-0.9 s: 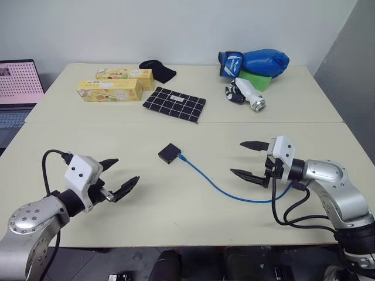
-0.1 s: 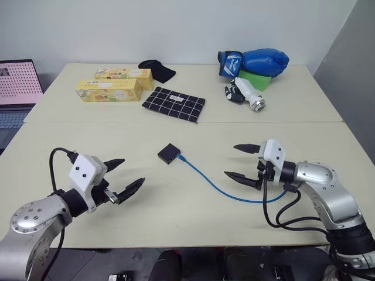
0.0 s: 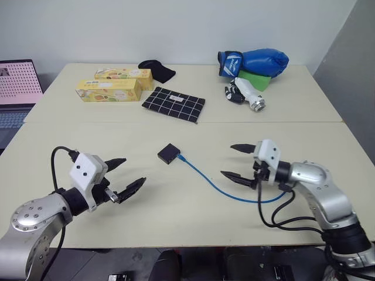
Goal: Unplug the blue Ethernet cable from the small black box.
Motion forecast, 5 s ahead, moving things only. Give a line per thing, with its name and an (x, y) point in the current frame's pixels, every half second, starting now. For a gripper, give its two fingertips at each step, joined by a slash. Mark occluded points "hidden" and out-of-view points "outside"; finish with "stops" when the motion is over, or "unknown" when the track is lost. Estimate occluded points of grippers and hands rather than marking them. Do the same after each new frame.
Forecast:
small black box: (169, 153) (169, 153) (169, 153) (166, 157) (163, 164) (158, 169) (160, 170) (161, 171) (165, 172) stops
blue Ethernet cable: (243, 185) (243, 185) (243, 185) (243, 183) (244, 179) (244, 176) (245, 177) (246, 177) (248, 178) stops
left gripper: (127, 159)/(146, 177) (129, 157)/(145, 177) (128, 157)/(143, 177) (132, 159)/(145, 177) (150, 160)/(157, 175) (157, 162)/(162, 172) (158, 164)/(161, 173) (159, 166)/(161, 174) (162, 168)/(162, 175) stops
right gripper: (230, 146)/(220, 171) (199, 152)/(186, 172) (185, 154)/(175, 165) (182, 156)/(178, 160) (179, 157)/(177, 162) (175, 156)/(175, 163) (178, 150)/(178, 164) (181, 145)/(181, 165) (181, 146)/(180, 166) (179, 160)/(177, 176) (178, 161)/(177, 175)

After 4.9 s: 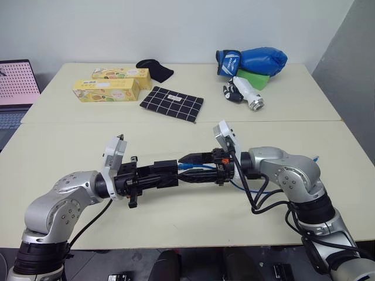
small black box: (166, 173) (168, 176) (169, 176) (170, 176) (170, 176) (171, 177) (156, 170) (149, 152) (122, 141) (113, 142) (111, 145)
blue Ethernet cable: (249, 179) (250, 180) (250, 181) (251, 181) (251, 181) (251, 181) (270, 176) (280, 177) stops
left gripper: (163, 169)/(163, 177) (165, 171)/(164, 179) (166, 172)/(165, 180) (167, 172)/(166, 180) (167, 171)/(167, 180) (168, 172)/(167, 181) (152, 166)/(155, 174) (147, 148)/(150, 155) (120, 139)/(127, 142) (108, 142)/(123, 142) (100, 148)/(126, 146)
right gripper: (178, 160)/(176, 176) (180, 166)/(179, 170) (182, 166)/(182, 173) (183, 166)/(182, 175) (182, 167)/(182, 175) (183, 169)/(182, 174) (219, 141)/(218, 144) (238, 134)/(230, 141) (197, 137)/(192, 153) (184, 144)/(181, 161) (183, 148)/(180, 166)

